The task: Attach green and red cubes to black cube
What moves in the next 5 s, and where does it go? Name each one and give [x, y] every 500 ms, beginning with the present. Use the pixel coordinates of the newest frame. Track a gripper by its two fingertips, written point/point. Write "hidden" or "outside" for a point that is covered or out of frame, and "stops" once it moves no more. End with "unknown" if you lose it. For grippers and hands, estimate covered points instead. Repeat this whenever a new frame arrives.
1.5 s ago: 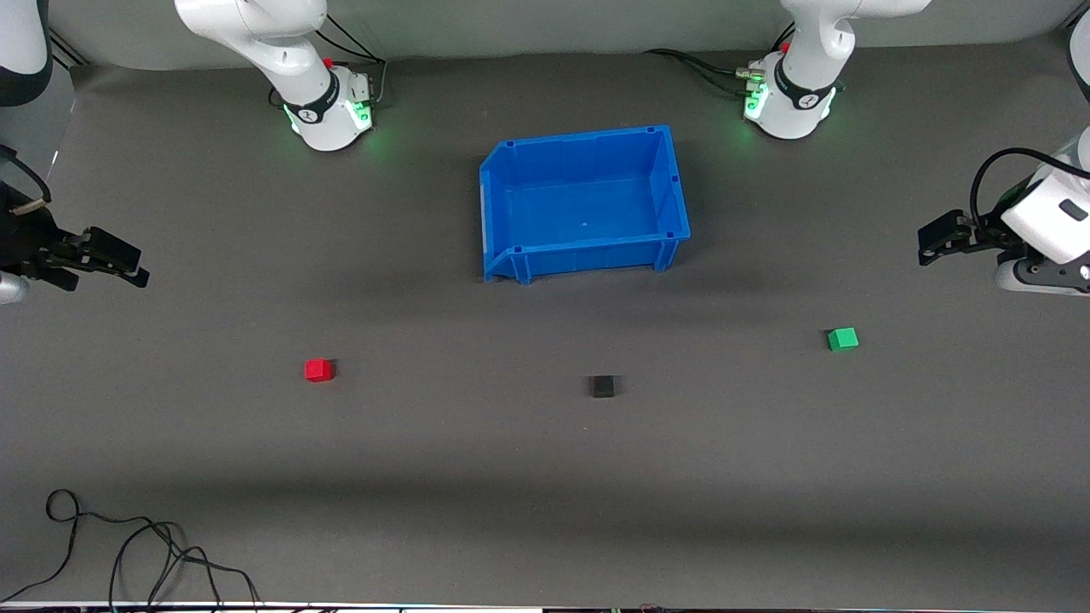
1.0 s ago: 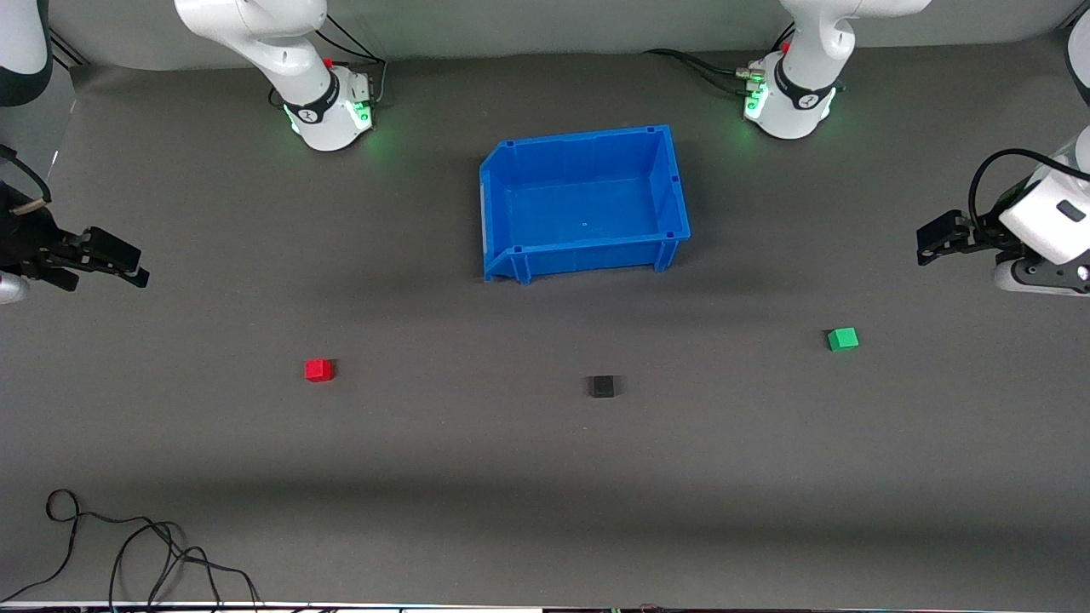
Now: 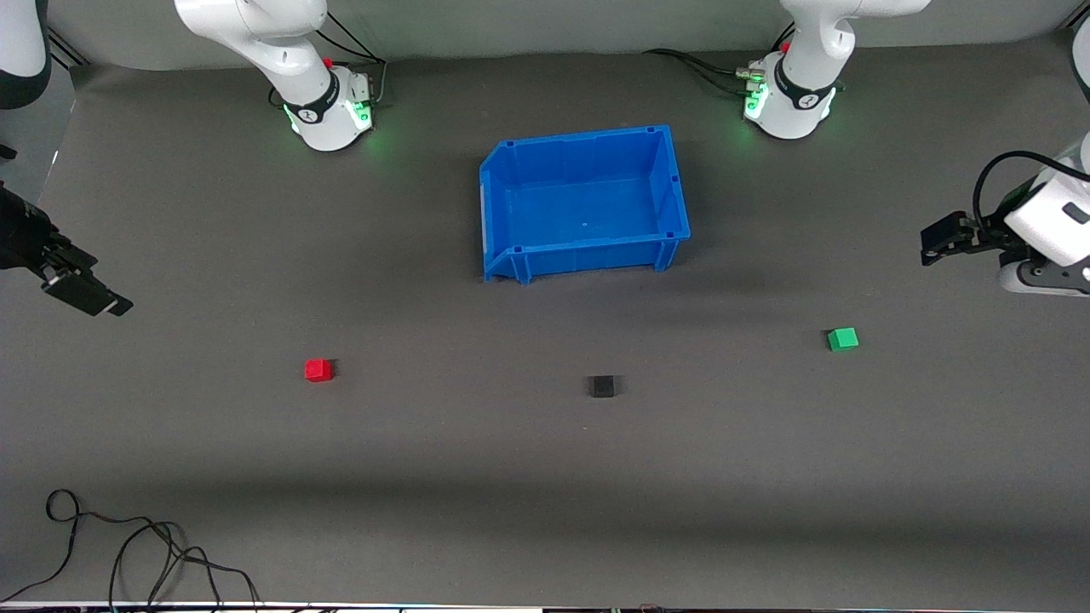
red cube: [318, 370] [318, 370] [318, 370] [318, 370] [318, 370] [318, 370] [318, 370] [319, 371] [329, 376] [365, 380] [431, 382]
green cube: [843, 339] [843, 339] [843, 339] [843, 339] [843, 339] [843, 339] [843, 339] [842, 339] [818, 340] [746, 349] [671, 366]
robot's left gripper: [925, 260]/[997, 263] [922, 279]/[987, 281] [885, 322]/[944, 323] [856, 344]/[907, 345] [843, 356]/[891, 355] [824, 360]/[866, 356] [826, 354]/[860, 350] [829, 352]/[852, 349] [823, 355]/[839, 348] [740, 359]/[750, 345] [656, 379]/[660, 362]
robot's right gripper: [94, 267]/[126, 308] [145, 259]/[145, 317] [207, 284]/[206, 341] [263, 329]/[255, 379] [301, 349]/[295, 394] [310, 351]/[305, 394] [316, 355]/[313, 390] [319, 364]/[317, 382] [329, 370]/[327, 388] [356, 372]/[355, 391] [436, 376]/[432, 395]

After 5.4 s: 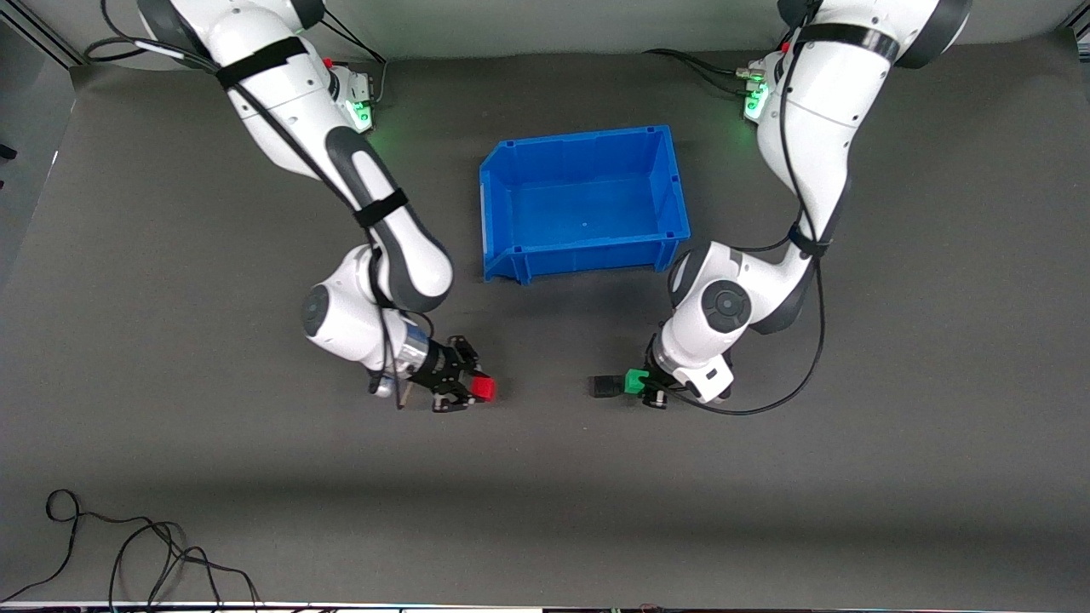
red cube: [482, 388] [530, 387] [555, 381] [571, 383] [579, 384] stops
robot's left gripper: [641, 395]/[642, 377] [623, 397]/[624, 379] [623, 397]/[624, 379] [623, 397]/[624, 379] [623, 397]/[624, 379] [623, 397]/[624, 379] [625, 400]/[626, 377] [637, 412]/[639, 367] [702, 372]/[717, 320] [831, 282]/[878, 243] [922, 258]/[988, 248]
robot's right gripper: [483, 381]/[479, 400] [532, 380]/[528, 399] [558, 375]/[553, 393] [577, 375]/[572, 393] [580, 377]/[574, 398] [581, 376]/[575, 398] [576, 369]/[565, 411] [521, 372]/[514, 421] [429, 348]/[441, 400] [311, 303]/[341, 351] [184, 279]/[232, 312]

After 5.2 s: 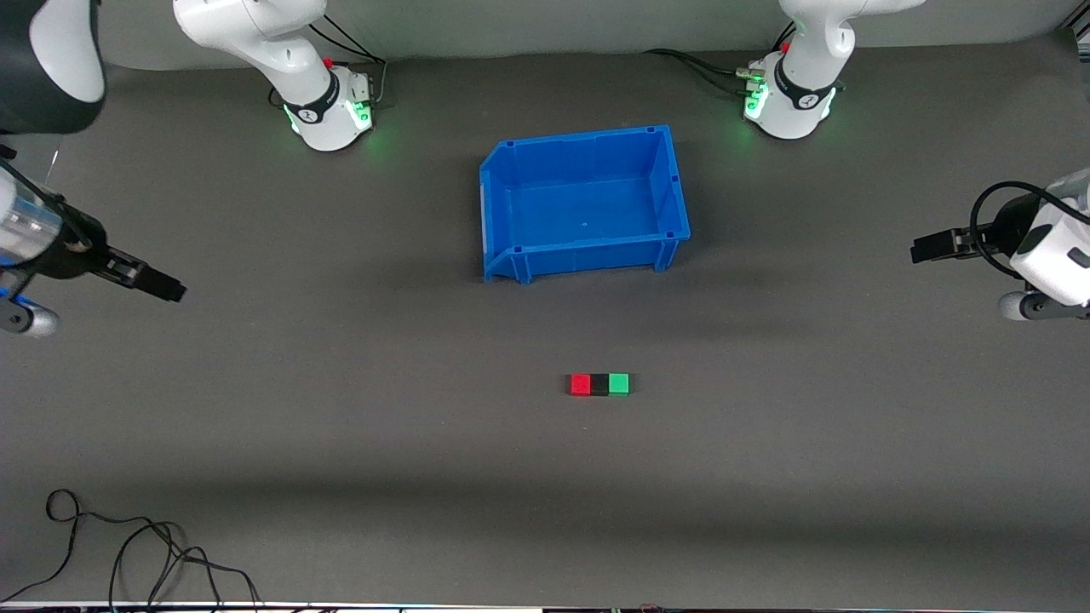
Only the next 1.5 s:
robot's right gripper: [127, 270]/[182, 295] [71, 261]/[136, 267] stops

